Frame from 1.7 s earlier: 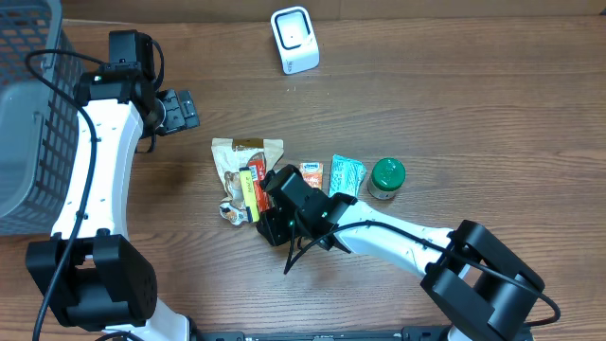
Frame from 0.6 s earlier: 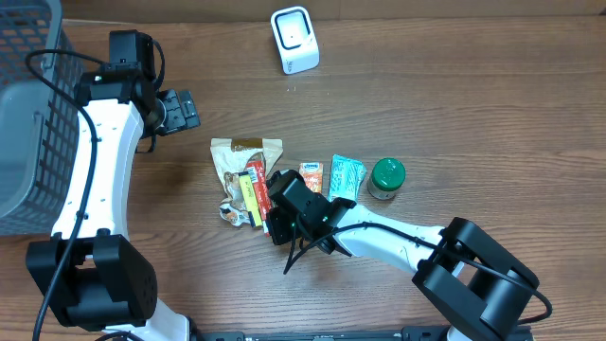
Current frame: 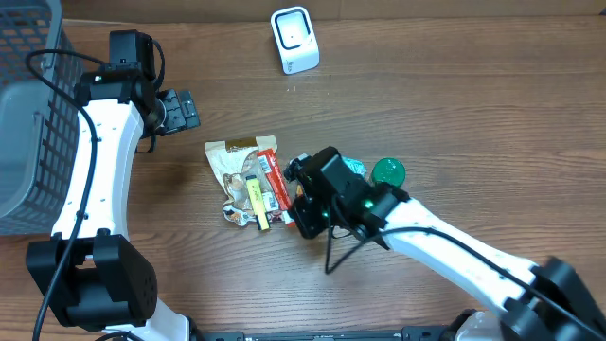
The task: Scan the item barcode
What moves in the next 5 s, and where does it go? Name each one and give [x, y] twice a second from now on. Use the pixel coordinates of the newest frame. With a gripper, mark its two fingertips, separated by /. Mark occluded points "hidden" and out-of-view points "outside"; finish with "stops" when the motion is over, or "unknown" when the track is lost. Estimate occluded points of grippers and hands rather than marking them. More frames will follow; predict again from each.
red stick packet: [276, 188] [289, 177] [302, 166] [303, 60] [287, 5] [313, 13] [319, 22] [320, 39] [321, 34] [320, 16] hidden
right gripper: [288, 210]/[291, 206] [306, 198]/[308, 193] [323, 186]/[326, 181] [317, 81]/[321, 76] [296, 16]/[301, 14] [322, 23]/[327, 22] [328, 29]/[334, 29] [332, 45]/[337, 45] [332, 41]/[338, 41] [330, 25]/[336, 25] outside

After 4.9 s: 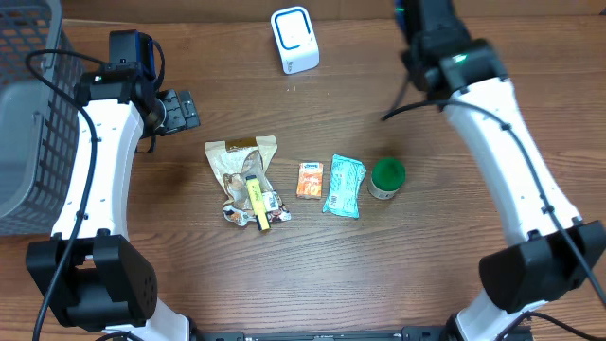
green-lidded jar: [386, 178] [386, 178] [386, 178] [386, 178] [386, 178] [386, 178] [387, 178] [390, 181] [395, 191] [381, 206] [367, 220]
right gripper: outside outside outside [447, 139]/[460, 144] [396, 143]/[424, 154] [372, 162]/[409, 171] [371, 172]/[407, 181] [374, 176]/[407, 185] [378, 185]/[412, 193] [364, 195]/[399, 211] [350, 206]/[386, 229]

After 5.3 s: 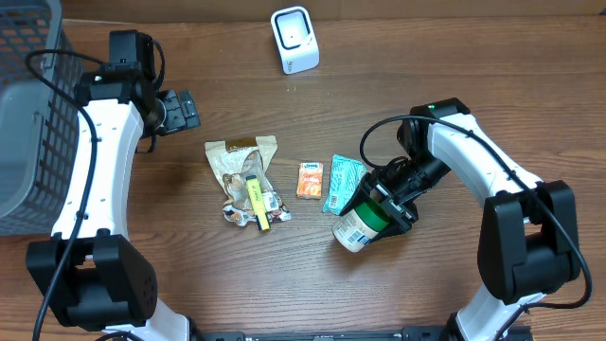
green-lidded jar: [362, 225] [360, 224] [355, 217] [367, 190] [376, 80] [369, 13] [339, 11] [309, 9] [292, 11] [293, 4] hidden
right gripper: [345, 210]/[381, 236] [342, 209]/[379, 235] [339, 202]/[376, 228] [351, 181]/[383, 198] [367, 70]/[380, 93] [364, 3]/[366, 29] [334, 3]/[336, 26] [304, 2]/[305, 24] [287, 2]/[287, 24] [286, 0]/[287, 16] outside

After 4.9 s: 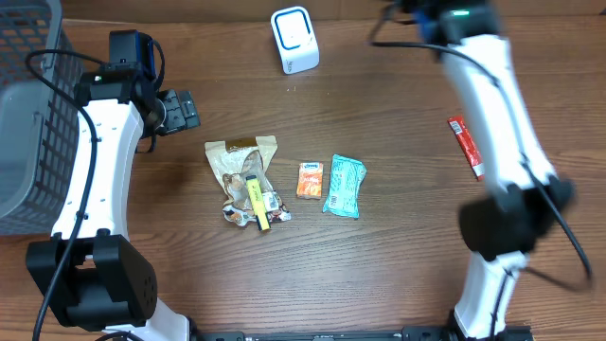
green-lidded jar: hidden [437, 110] [445, 122] [454, 138] [459, 147] stops
teal wipes packet: [345, 187] [345, 187] [345, 187] [345, 187] [345, 187] [344, 186] [343, 186] [343, 185] [345, 178] [344, 177] [345, 164]
right gripper: outside [424, 99]/[454, 112] [430, 103]/[463, 116] [437, 108]/[474, 122] [422, 124]/[456, 136] [379, 154]/[404, 160] [361, 167]/[376, 174] [350, 175]/[357, 181] [353, 169]/[355, 174] [353, 168]/[355, 173] [354, 156]/[356, 160]

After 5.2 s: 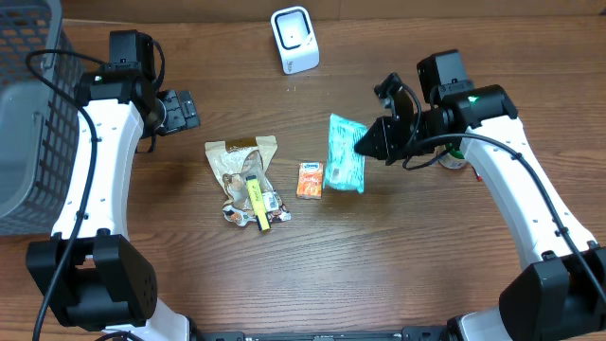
teal wipes packet: [346, 153] [367, 44] hidden hidden [302, 5] [295, 13] [282, 24] [294, 24] hidden hidden hidden
right gripper: [355, 146]/[357, 151] [378, 42]/[380, 47] outside [307, 3]/[312, 3] [304, 12]/[311, 12] [298, 19]/[304, 18] [286, 27]/[293, 26] [293, 26]/[299, 25] [325, 69]/[330, 67] [348, 105]/[356, 103] [371, 141]/[381, 140]

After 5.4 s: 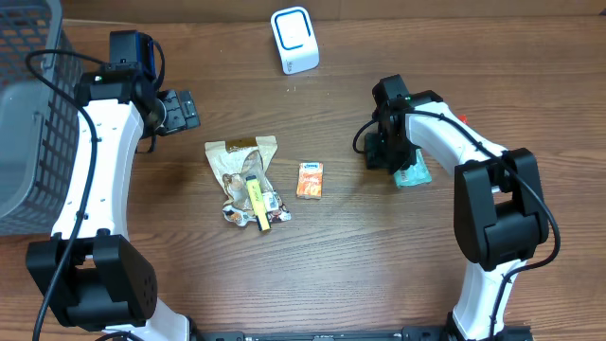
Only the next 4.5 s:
teal wipes packet: [410, 159] [419, 159] [429, 159] stops
small orange packet: [310, 180] [310, 180] [310, 180] [309, 181] [306, 183] [303, 183] [303, 183] [300, 184] stops
right gripper: [390, 170]/[401, 169] [361, 163]/[372, 165] [332, 157]/[343, 161] [317, 174]/[323, 180] [313, 178]/[318, 184] [308, 176]/[313, 182] [306, 175]/[311, 180] [302, 179]/[307, 184] stops

